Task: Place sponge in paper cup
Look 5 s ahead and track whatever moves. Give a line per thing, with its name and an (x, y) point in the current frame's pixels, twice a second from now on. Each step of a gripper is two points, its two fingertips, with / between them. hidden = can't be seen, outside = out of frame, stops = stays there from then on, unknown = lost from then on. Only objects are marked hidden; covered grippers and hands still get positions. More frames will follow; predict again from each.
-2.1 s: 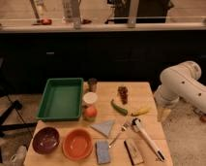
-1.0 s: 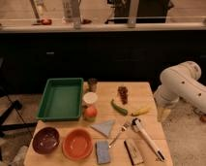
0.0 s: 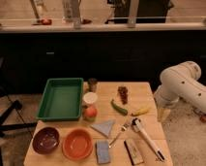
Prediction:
robot's right gripper: (157, 119)/(151, 96) (157, 119)/(151, 96) (157, 119)/(151, 96) (152, 123)/(149, 99) (134, 133)/(137, 109) (131, 135)/(135, 111) (125, 144)/(130, 119) (114, 155)/(121, 129) (108, 160)/(118, 135) (107, 161)/(117, 137) (103, 164)/(116, 142)

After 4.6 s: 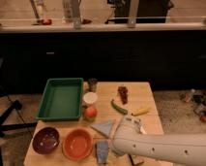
blue rectangular sponge: (103, 152) (103, 152) (103, 152) (103, 152) (103, 152) (103, 152) (103, 152) (104, 151) (109, 147) (114, 141) (112, 136)
robot's right gripper: (107, 161)/(117, 137) (102, 164)/(115, 142) outside/(110, 145) outside/(111, 147) outside/(111, 149) outside/(107, 151) (99, 162)/(103, 157) (101, 160)/(102, 159) (110, 155)/(111, 154) (113, 149)/(114, 148) (112, 142)/(113, 140)

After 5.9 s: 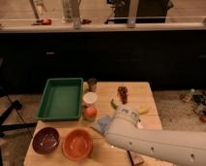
blue rectangular sponge: (108, 126) (105, 115) (107, 108) (108, 107) (107, 105) (104, 96) (102, 93) (101, 92) (99, 91) (95, 88) (92, 87)
robot's right gripper: (109, 135)/(110, 133) (107, 121)/(107, 119) (110, 113)/(111, 111) (111, 112)/(111, 110) (111, 110)/(112, 108) (110, 96)/(109, 95) (105, 94)/(105, 93) (105, 94)/(105, 93) (104, 93)/(103, 91) (100, 88)/(99, 87) (97, 87)/(96, 86)

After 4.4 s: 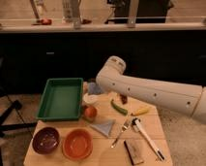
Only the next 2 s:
blue rectangular sponge: (96, 89) (92, 87) (92, 87) (92, 88) (94, 91)
robot's right gripper: (101, 88)/(100, 87) (97, 87)/(96, 86) (98, 87)/(97, 86) (97, 88)/(96, 87) (97, 91)/(96, 90)

